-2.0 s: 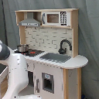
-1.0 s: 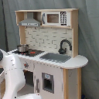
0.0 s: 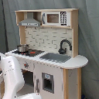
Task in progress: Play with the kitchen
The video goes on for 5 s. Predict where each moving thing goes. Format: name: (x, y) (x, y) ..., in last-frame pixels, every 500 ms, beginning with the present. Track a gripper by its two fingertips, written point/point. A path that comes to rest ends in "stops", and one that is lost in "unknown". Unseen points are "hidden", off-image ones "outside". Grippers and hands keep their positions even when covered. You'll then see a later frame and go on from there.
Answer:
white toy oven door with window: (3, 87) (3, 87) (3, 87) (3, 87) (3, 87) (3, 87) (3, 87) (3, 87) (4, 87) (5, 88) (5, 88)

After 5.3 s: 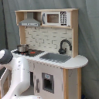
white toy oven door with window: (5, 88) (6, 88) (8, 88) (10, 89) (13, 89) (16, 88) (18, 87) (20, 86) (21, 85) (21, 84) (21, 84)
robot gripper: outside outside (4, 81)/(4, 89) (8, 80)/(8, 88) (12, 80)/(12, 88) (16, 79)/(17, 87) (21, 78)/(21, 86) (23, 77)/(23, 85) (22, 75)/(23, 83) (21, 73)/(22, 81) (19, 70)/(19, 78)

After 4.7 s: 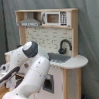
robot gripper: (20, 72)/(21, 80) (18, 69)/(19, 77) (16, 67)/(17, 74) (14, 65)/(16, 72) (12, 65)/(15, 71) (10, 65)/(13, 70) (9, 66)/(13, 71) (9, 67)/(13, 72) (11, 67)/(16, 72) (14, 68)/(20, 72) (17, 68)/(24, 71)

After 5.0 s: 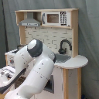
robot gripper: (17, 68)/(24, 71) (19, 67)/(26, 71) (21, 66)/(28, 70) (22, 65)/(29, 68) (22, 65)/(29, 68) (21, 65)/(29, 68) (23, 64)/(30, 67) (23, 64)/(28, 66) stops

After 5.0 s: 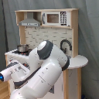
robot gripper: (24, 64)/(28, 66) (24, 64)/(27, 67) (25, 63)/(27, 67) (25, 63)/(27, 67) (25, 62)/(27, 68) (25, 62)/(27, 69) (24, 62)/(26, 70) (21, 63)/(24, 73) (17, 64)/(19, 74) (20, 63)/(23, 73) (23, 62)/(26, 71)

